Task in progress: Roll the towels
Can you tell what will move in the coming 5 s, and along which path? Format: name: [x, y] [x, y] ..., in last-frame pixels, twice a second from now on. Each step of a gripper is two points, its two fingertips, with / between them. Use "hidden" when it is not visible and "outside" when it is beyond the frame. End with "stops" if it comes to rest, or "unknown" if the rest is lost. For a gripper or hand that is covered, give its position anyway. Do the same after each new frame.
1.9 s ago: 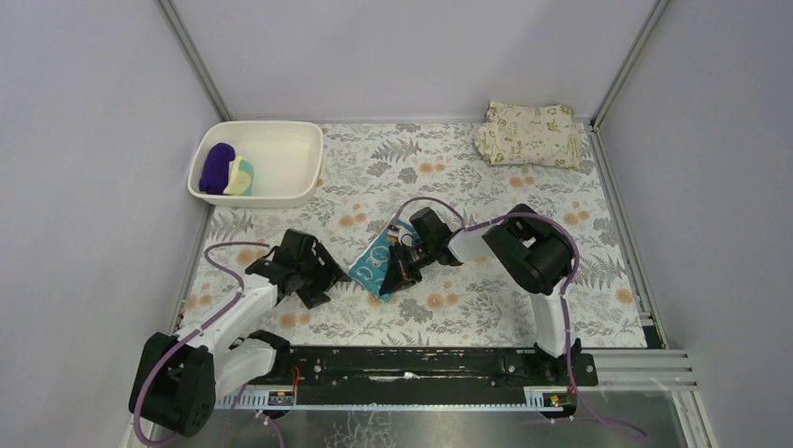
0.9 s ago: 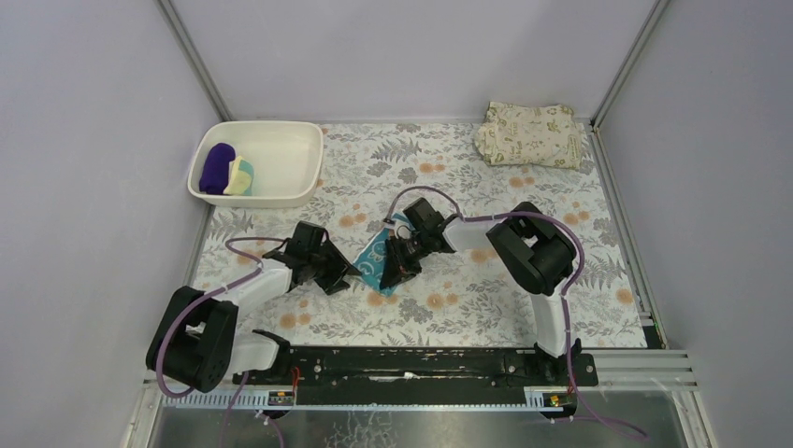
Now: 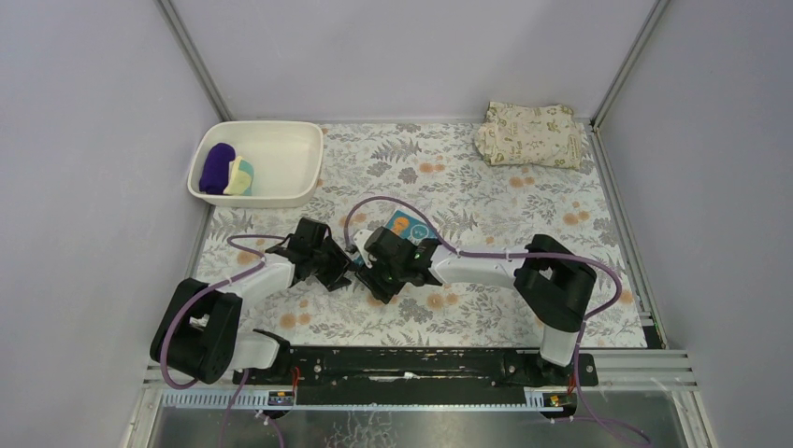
teal patterned towel: [393, 248] [394, 249] [390, 258] [388, 261] [395, 255] [398, 252] [399, 251] [394, 255] [381, 268] stops
robot's left gripper: [350, 279]/[359, 268] [350, 279]/[359, 268] [346, 280]/[356, 268] [352, 274]/[362, 262] [358, 271]/[367, 261] [358, 271]/[368, 261] [359, 270]/[368, 260] [361, 268]/[370, 258] [337, 277]/[352, 262] [330, 290]/[349, 270] [341, 292]/[355, 278]
robot's right gripper: [376, 296]/[386, 282] [380, 290]/[384, 285] [376, 292]/[377, 291] [374, 293]/[379, 292] [372, 284]/[383, 276] [376, 293]/[386, 284] [381, 291]/[392, 280] [386, 285]/[391, 279] [373, 300]/[373, 299] stops

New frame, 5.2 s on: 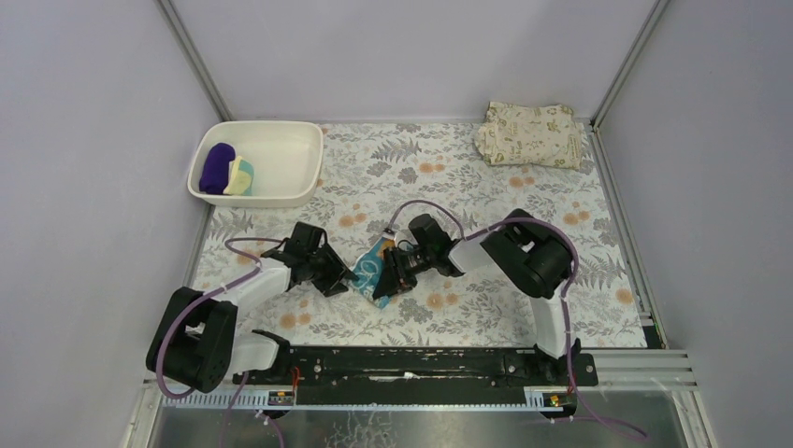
teal patterned towel: [383, 269] [388, 263] [391, 261] [393, 259] [393, 259] [390, 265] [388, 270] [393, 269] [397, 269] stops
robot's left gripper: [347, 287]/[356, 278] [353, 282]/[363, 273] [354, 281]/[364, 272] [354, 281]/[364, 271] [354, 280]/[365, 269] [341, 285]/[360, 267] [353, 284]/[369, 264] [367, 277]/[372, 270] stops
robot's right gripper: [374, 296]/[378, 297] [370, 297]/[382, 287] [371, 297]/[381, 285] [376, 298]/[386, 285] [382, 296]/[386, 289] [378, 295]/[380, 294] [382, 298]/[383, 298] [385, 298]/[387, 299] [388, 300]/[401, 294] stops

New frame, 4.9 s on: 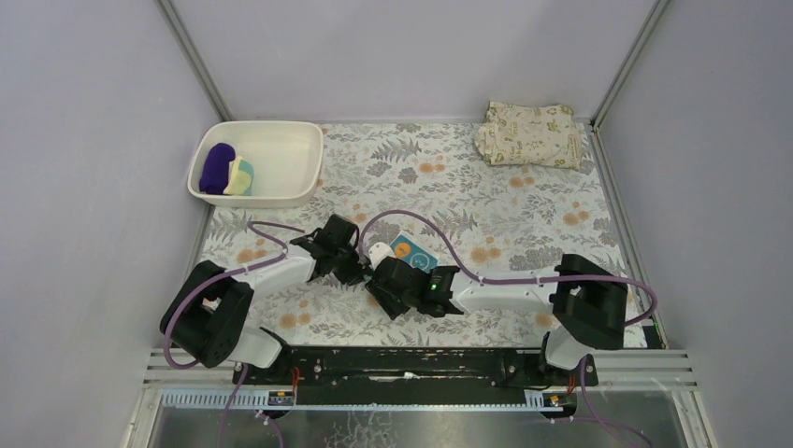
teal patterned towel: [403, 267] [403, 267] [391, 274] [383, 277] [387, 276] [392, 274] [395, 274] [398, 271] [397, 275] [398, 279] [401, 281]
robot's left gripper: [367, 276]/[371, 272] [367, 276]/[372, 272] [358, 278]/[369, 268] [338, 285]/[359, 262] [350, 292]/[370, 274] [364, 283]/[373, 276] [367, 280]/[375, 272] [368, 279]/[377, 272] [363, 280]/[379, 267] [354, 283]/[376, 262] [371, 287]/[390, 271]
robot's right gripper: [384, 304]/[397, 291] [389, 303]/[400, 292] [392, 299]/[392, 298] [385, 303]/[385, 303] [387, 304]/[388, 304] [391, 300]/[394, 301] [390, 297]/[405, 286] [383, 306]/[395, 290] [394, 302]/[396, 300] stops

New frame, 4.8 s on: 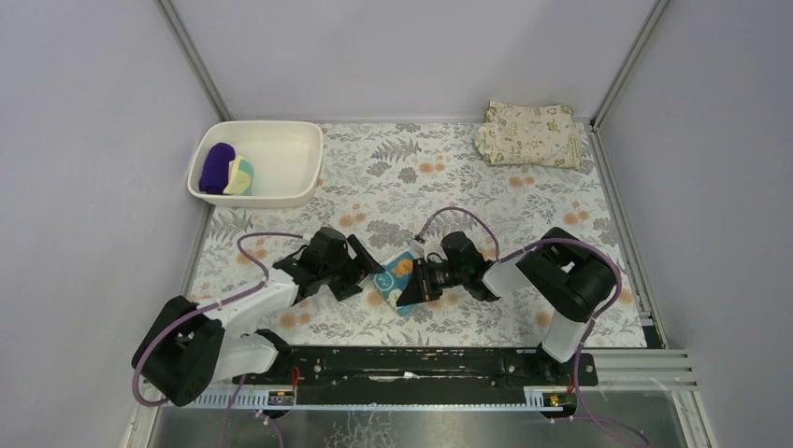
teal patterned towel: [400, 281] [403, 281] [404, 281] [406, 279] [403, 279] [391, 282] [380, 285] stops
robot's left gripper: [363, 288]/[384, 269] [380, 283]/[387, 277] [381, 281]/[387, 276] [381, 282]/[387, 276] [378, 281]/[385, 275] [345, 286]/[365, 268] [343, 293]/[365, 271] [360, 285]/[369, 276] stops
robot's right gripper: [398, 303]/[399, 303] [400, 302]/[404, 303] [394, 301]/[410, 290] [393, 313]/[406, 294] [400, 305]/[406, 297] [379, 305]/[384, 299] [382, 301]/[385, 300] [384, 300]/[387, 300] [390, 297]/[404, 285] [380, 312]/[392, 289] [388, 306]/[393, 296]

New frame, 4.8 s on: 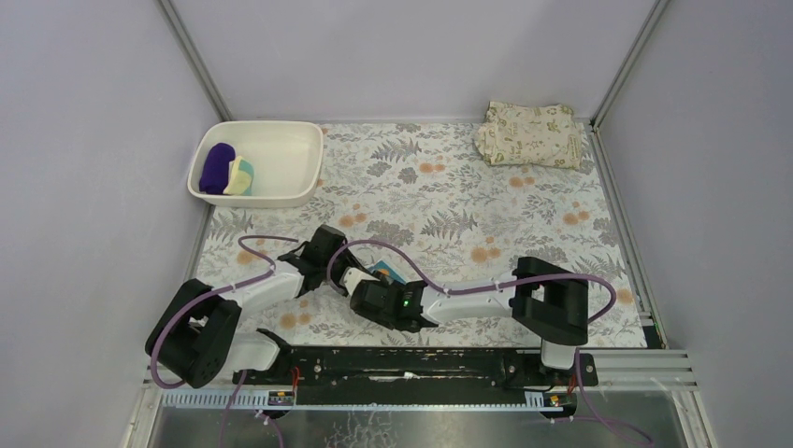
teal patterned towel: [383, 285] [375, 287] [370, 289] [369, 297] [364, 281] [359, 258] [314, 181] [279, 161] [268, 184] stops
robot's left gripper: [362, 283]/[370, 275] [354, 285]/[371, 269] [343, 291]/[361, 270] [352, 298]/[367, 279] [367, 295]/[373, 287] [353, 257]/[359, 251] [299, 168]/[307, 164] [269, 155]/[276, 152] [253, 184]/[261, 182] [249, 185]/[258, 184] [242, 184]/[259, 185]
robot's right gripper: [385, 310]/[395, 291] [385, 304]/[389, 298] [375, 305]/[379, 301] [374, 309]/[377, 308] [376, 309]/[379, 309] [382, 289]/[399, 281] [401, 281]/[424, 262] [406, 286]/[427, 265] stops

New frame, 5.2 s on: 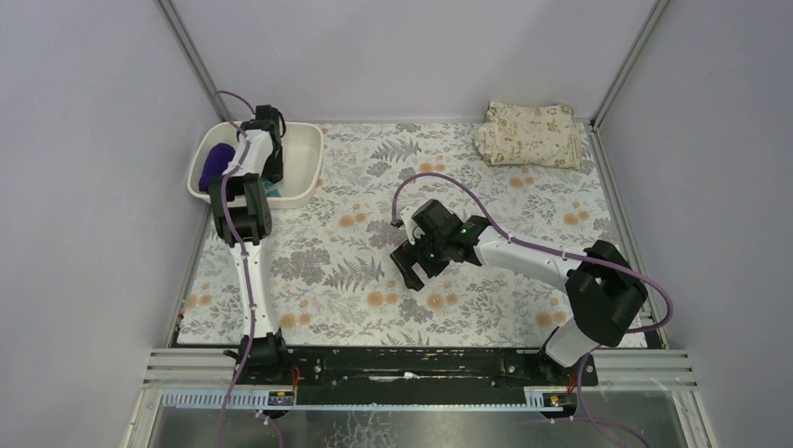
robot's left gripper: [241, 184]/[261, 185] [243, 187]/[253, 188] [233, 185]/[255, 188] [230, 182]/[259, 184] [235, 185]/[257, 186] [237, 187]/[253, 188] [233, 188]/[257, 190] [226, 181]/[258, 183] [225, 181]/[260, 180] [225, 158]/[263, 149] [228, 178]/[269, 161]
robot's right gripper: [408, 285]/[430, 263] [408, 285]/[430, 263] [408, 285]/[430, 263] [408, 285]/[430, 262] [409, 285]/[430, 262] [409, 285]/[430, 263] [409, 285]/[430, 262] [409, 285]/[430, 262] [409, 285]/[430, 263] [418, 254]/[444, 235] [481, 204]/[520, 200]

